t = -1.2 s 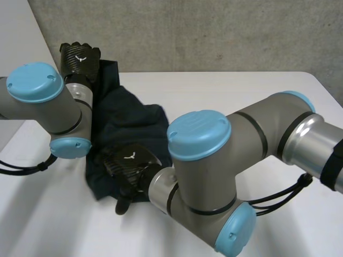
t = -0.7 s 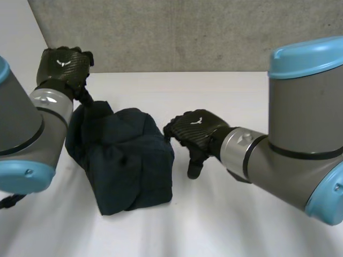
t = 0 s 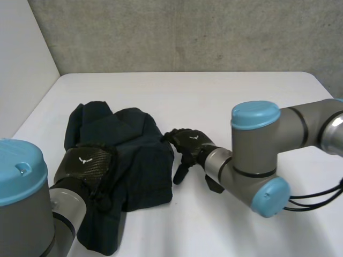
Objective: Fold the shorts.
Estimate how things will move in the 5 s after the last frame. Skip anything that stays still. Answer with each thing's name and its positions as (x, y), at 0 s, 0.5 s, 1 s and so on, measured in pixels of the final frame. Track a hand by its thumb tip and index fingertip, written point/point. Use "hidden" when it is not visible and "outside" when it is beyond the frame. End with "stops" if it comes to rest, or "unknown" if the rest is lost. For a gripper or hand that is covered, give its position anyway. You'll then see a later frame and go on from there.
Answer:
dark shorts: (117, 169) (137, 156) (197, 131) (198, 145) (198, 158) (192, 140) (169, 45) (172, 126) (179, 159) (184, 137) (178, 73)
left robot hand: (107, 207)/(114, 161) (110, 164)/(115, 137) (126, 94)/(135, 72) (123, 112)/(130, 93) (120, 131)/(126, 114) (118, 146)/(123, 131) outside (112, 141)/(116, 118) (116, 175)/(123, 153) (115, 125)/(119, 105) (114, 39)/(113, 20)
right robot hand: (176, 182)/(162, 140) (185, 140)/(174, 117) (228, 67)/(215, 43) (226, 95)/(215, 74) (225, 123)/(214, 106) (224, 146)/(213, 131) outside (229, 147)/(214, 127) (248, 195)/(229, 174) (254, 147)/(238, 126) (241, 50)/(231, 29)

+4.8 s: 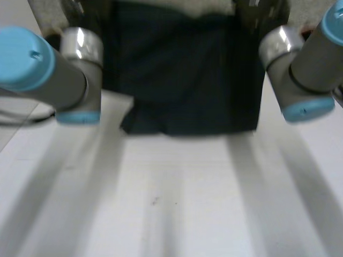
dark shorts: (185, 72) (169, 75) (175, 111) (180, 146) (185, 175) (188, 179) (188, 179) (188, 176) (187, 173) (193, 184) (202, 156)
left robot hand: (110, 19)/(107, 1) (121, 70)/(121, 48) (113, 121)/(119, 92) (104, 172)/(117, 136) (102, 218)/(119, 179) (122, 244)/(133, 215) (123, 240)/(134, 215) (115, 229)/(131, 198) (113, 215)/(128, 182) (115, 231)/(127, 206) (138, 153)/(146, 133)
right robot hand: (245, 31)/(236, 12) (235, 79)/(222, 56) (247, 129)/(231, 100) (258, 179)/(240, 144) (269, 223)/(247, 182) (277, 243)/(248, 195) (272, 232)/(251, 198) (272, 236)/(251, 202) (269, 228)/(251, 201) (285, 225)/(268, 201) (278, 156)/(265, 135)

